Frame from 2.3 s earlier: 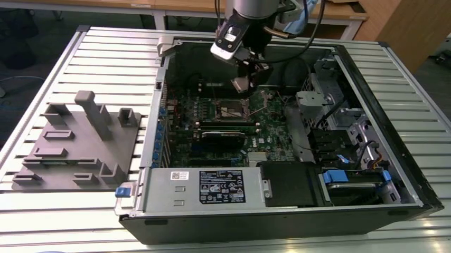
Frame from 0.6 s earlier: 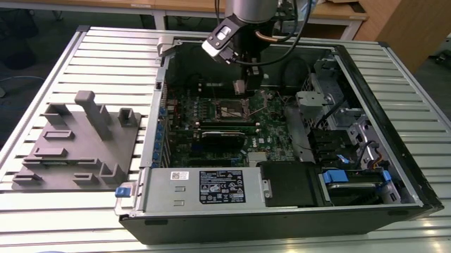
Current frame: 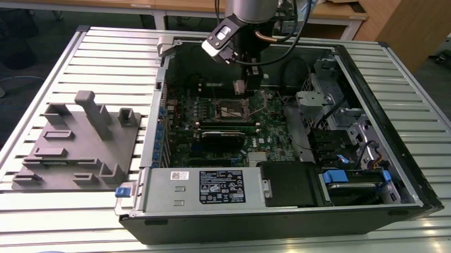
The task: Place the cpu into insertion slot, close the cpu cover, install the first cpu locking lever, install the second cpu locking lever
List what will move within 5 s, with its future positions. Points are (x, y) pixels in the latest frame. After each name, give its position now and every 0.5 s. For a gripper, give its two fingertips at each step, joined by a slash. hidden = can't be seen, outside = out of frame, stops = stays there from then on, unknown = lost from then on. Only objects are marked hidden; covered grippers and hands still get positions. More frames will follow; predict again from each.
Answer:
square cpu chip: (239, 86) (237, 87) (237, 88) (236, 89) (236, 90) (235, 91) (234, 92) stops
gripper: (248, 96)/(246, 83) (246, 97)/(244, 83) (245, 97)/(243, 83) (245, 98)/(243, 84) (245, 100)/(242, 86) (244, 102)/(242, 88) stops

